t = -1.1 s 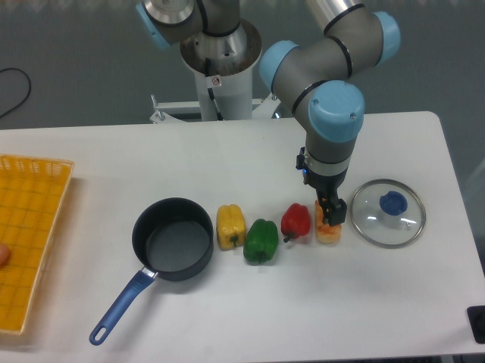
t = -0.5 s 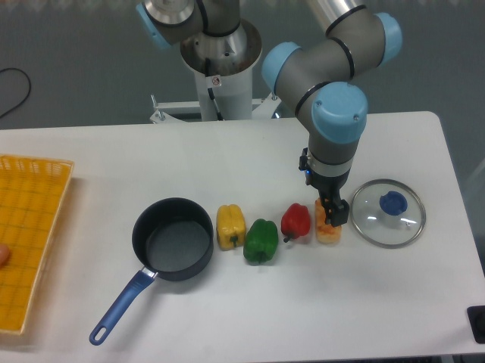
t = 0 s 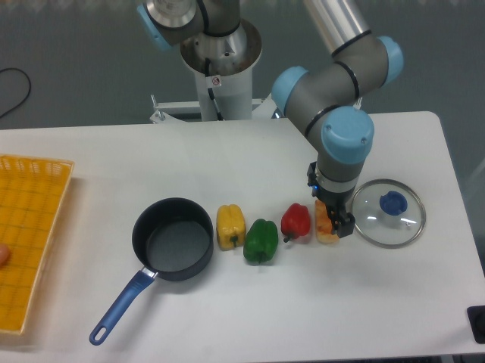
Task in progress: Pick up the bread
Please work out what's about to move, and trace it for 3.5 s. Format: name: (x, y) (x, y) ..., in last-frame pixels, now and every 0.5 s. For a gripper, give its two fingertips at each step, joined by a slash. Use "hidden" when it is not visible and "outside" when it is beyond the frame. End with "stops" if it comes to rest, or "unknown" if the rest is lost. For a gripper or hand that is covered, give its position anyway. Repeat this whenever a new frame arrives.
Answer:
orange-brown bread loaf: (328, 222) (328, 222) (328, 222) (328, 222) (330, 223) (332, 222) (333, 216) (327, 204)
gripper: (335, 231)/(317, 196) (345, 242)/(328, 207) (346, 246)/(331, 215) (345, 246)/(332, 218) (338, 235)/(335, 228) (340, 230)/(339, 229) (341, 221)/(341, 220) (333, 204)/(333, 204)

